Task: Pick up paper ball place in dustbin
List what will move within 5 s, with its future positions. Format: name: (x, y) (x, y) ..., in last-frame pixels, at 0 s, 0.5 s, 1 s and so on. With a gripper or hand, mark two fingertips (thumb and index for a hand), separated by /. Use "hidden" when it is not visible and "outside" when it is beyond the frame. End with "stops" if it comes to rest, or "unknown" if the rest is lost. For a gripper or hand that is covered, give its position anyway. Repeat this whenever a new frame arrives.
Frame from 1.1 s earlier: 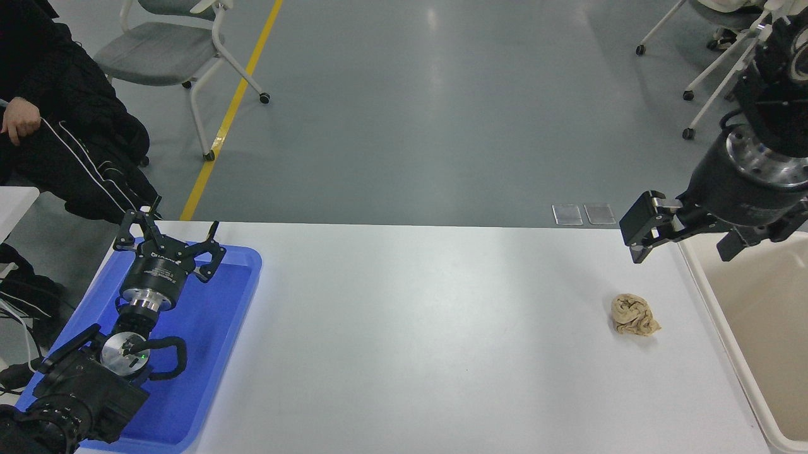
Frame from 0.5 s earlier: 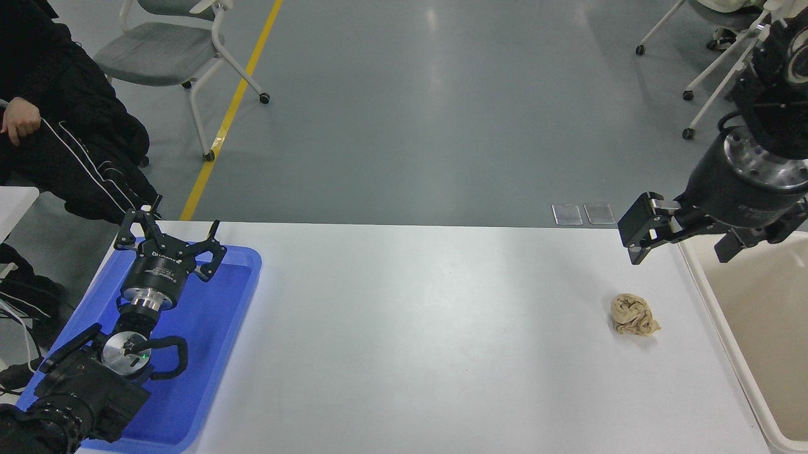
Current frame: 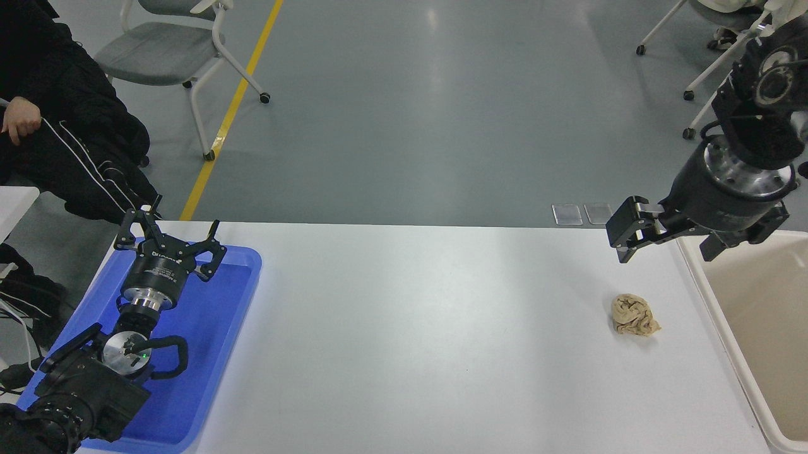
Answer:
crumpled brown paper ball: (634, 315) (634, 315) (634, 315) (634, 315) (634, 315) (634, 315) (633, 316) (636, 317) (652, 306) (662, 257) (671, 181)
person's hand: (3, 132)/(16, 145) (3, 132)/(16, 145) (3, 132)/(16, 145) (3, 132)/(16, 145) (3, 132)/(15, 145) (2, 132)/(15, 145) (3, 132)/(16, 145) (2, 132)/(15, 145) (0, 130)/(11, 143) (4, 131)/(17, 143) (23, 128)/(37, 139)
robot's right gripper: (624, 257)/(700, 257) (626, 264)/(697, 258) (627, 283)/(688, 286) (614, 314)/(668, 326) (600, 303)/(650, 318) (606, 306)/(657, 314) (633, 317)/(633, 317) (634, 313)/(634, 313) (649, 303)/(649, 303) (663, 250)/(663, 250) (671, 166)/(671, 166)

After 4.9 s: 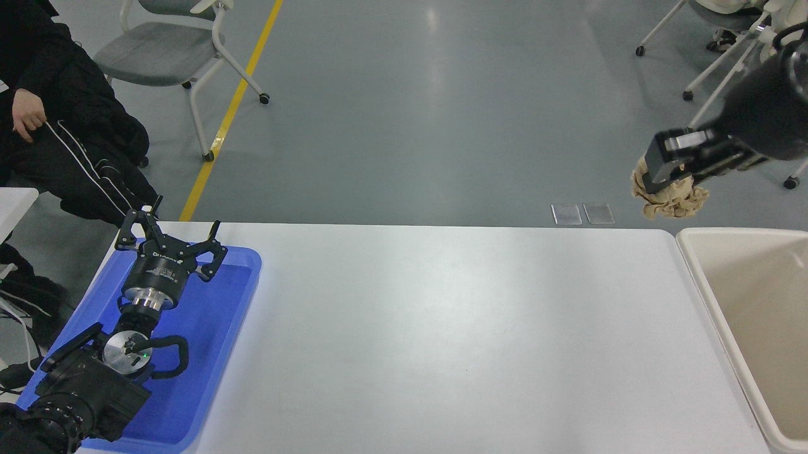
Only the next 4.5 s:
crumpled brown paper ball: (668, 188) (680, 158) (714, 191) (757, 222) (794, 269) (795, 321) (792, 338) hidden hidden hidden
person's hand: (15, 129)/(30, 141) (46, 127)/(59, 133) (37, 136)/(52, 140) (33, 137)/(47, 140) stops
robot's right gripper: (668, 178)/(668, 178) (680, 157)/(680, 157) (710, 188)/(710, 188) (768, 226)/(768, 226) (805, 268)/(805, 268) (795, 318)/outside (779, 323)/outside (778, 324)/outside (752, 303)/(799, 342) (641, 227)/(652, 272)

